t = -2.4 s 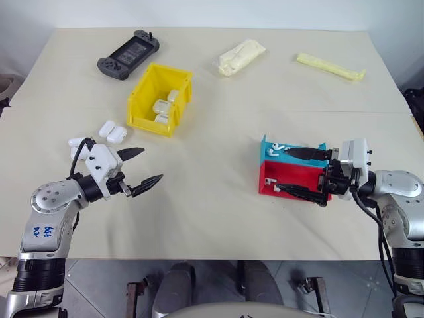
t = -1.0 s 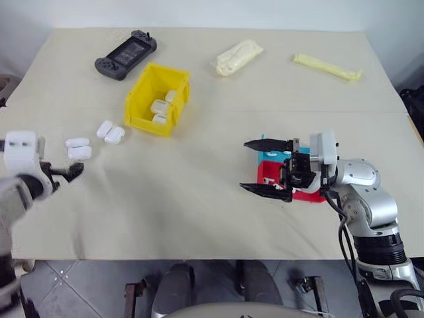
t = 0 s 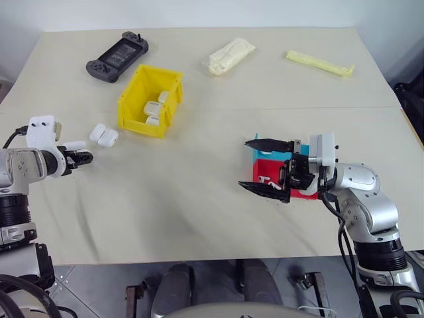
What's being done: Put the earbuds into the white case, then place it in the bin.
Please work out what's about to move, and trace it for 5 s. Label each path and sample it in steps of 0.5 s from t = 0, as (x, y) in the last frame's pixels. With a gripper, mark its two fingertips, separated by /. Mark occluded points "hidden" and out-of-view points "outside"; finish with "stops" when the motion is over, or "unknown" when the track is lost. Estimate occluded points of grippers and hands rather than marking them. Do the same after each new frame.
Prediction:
white earbud charging case: (76, 151) (72, 149) (151, 143) (236, 152) (260, 170) (261, 172) (262, 171) (262, 170) (261, 169) (261, 168) (262, 159)
white earbud: hidden hidden hidden (301, 191) (301, 191) (301, 191) (301, 191) (301, 191) (301, 191) (303, 184) (293, 151)
left gripper: (86, 154)/(93, 157) (74, 152)/(92, 155) (147, 140)/(168, 156) (232, 140)/(248, 173) (259, 154)/(268, 194) (259, 157)/(269, 194) (260, 156)/(270, 193) (260, 155)/(270, 192) (259, 154)/(270, 190) (259, 154)/(269, 190) (260, 147)/(271, 181)
right gripper: (244, 143)/(238, 182) (246, 144)/(239, 183) (268, 142)/(260, 181) (338, 176)/(320, 209) (338, 181)/(322, 212) (315, 183)/(303, 208) (305, 185)/(299, 201) (302, 187)/(299, 198) (300, 187)/(298, 194) (301, 180)/(299, 187) (294, 145)/(290, 154)

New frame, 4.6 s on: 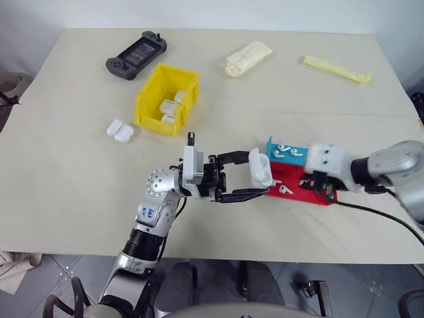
white earbud charging case: (260, 168) (262, 156) (258, 154) (258, 149) (251, 154) (244, 158) (243, 170) (248, 175) (251, 175) stops
white earbud: (303, 182) (291, 144) (279, 121) (266, 131) (257, 141) (248, 151) (247, 163) (252, 169) (255, 168) stops
left gripper: (259, 154)/(269, 190) (260, 146)/(272, 178) (256, 144)/(267, 176) (256, 140)/(268, 172) (249, 143)/(260, 176) (243, 146)/(252, 180) (243, 157)/(249, 191) (248, 161)/(254, 195) (251, 161)/(256, 195) stops
right gripper: (301, 178)/(299, 185) (292, 136)/(288, 146) (281, 107)/(276, 117) (266, 119)/(262, 129) (277, 126)/(272, 140) (288, 133)/(282, 150) (309, 133)/(297, 158) (309, 125)/(298, 154) (300, 133)/(293, 155) (294, 140)/(290, 153) (290, 144)/(289, 152)

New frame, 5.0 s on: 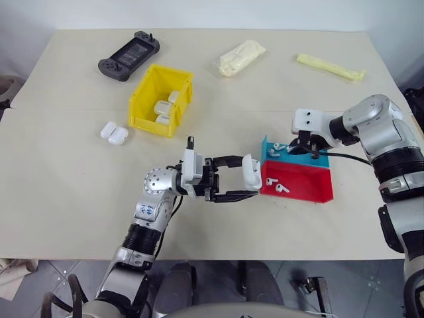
white earbud charging case: (252, 173) (251, 166) (250, 159) (251, 156) (251, 155) (252, 154) (244, 162) (229, 185) (250, 190) (244, 185) (175, 144)
white earbud: (256, 166) (255, 159) (254, 152) (254, 149) (255, 147) (257, 146) (250, 154) (235, 180) hidden hidden hidden
white earbud: (291, 150) (283, 146) (276, 143) (269, 145) (265, 149) (261, 153) (251, 167) (234, 192) hidden hidden hidden
left gripper: (252, 159)/(258, 193) (250, 153)/(259, 186) (248, 148)/(259, 180) (249, 145)/(259, 177) (250, 145)/(260, 176) (251, 144)/(261, 175) (244, 151)/(252, 181) (232, 172)/(231, 203) (254, 178)/(251, 207) (246, 171)/(245, 202) (168, 137)/(187, 156)
right gripper: (290, 144)/(289, 152) (284, 140)/(281, 148) (278, 136)/(273, 144) (270, 138)/(265, 146) (266, 143)/(261, 151) (261, 148)/(256, 156) (268, 155)/(265, 167) (297, 168)/(294, 173) (241, 187)/(240, 191) (276, 195)/(274, 199) (279, 150)/(267, 178)

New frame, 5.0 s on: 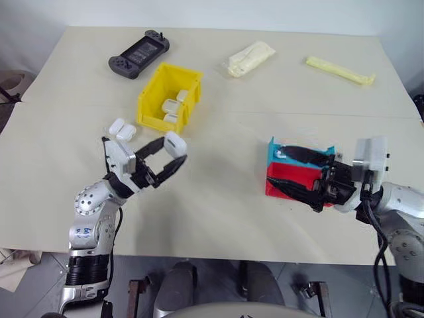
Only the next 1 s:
white earbud charging case: (175, 144) (154, 91) (164, 100)
left gripper: (168, 137)/(187, 156) (148, 89)/(167, 97) (142, 88)/(166, 102)
right gripper: (279, 150)/(267, 178) (286, 154)/(270, 188) (290, 153)/(272, 188)

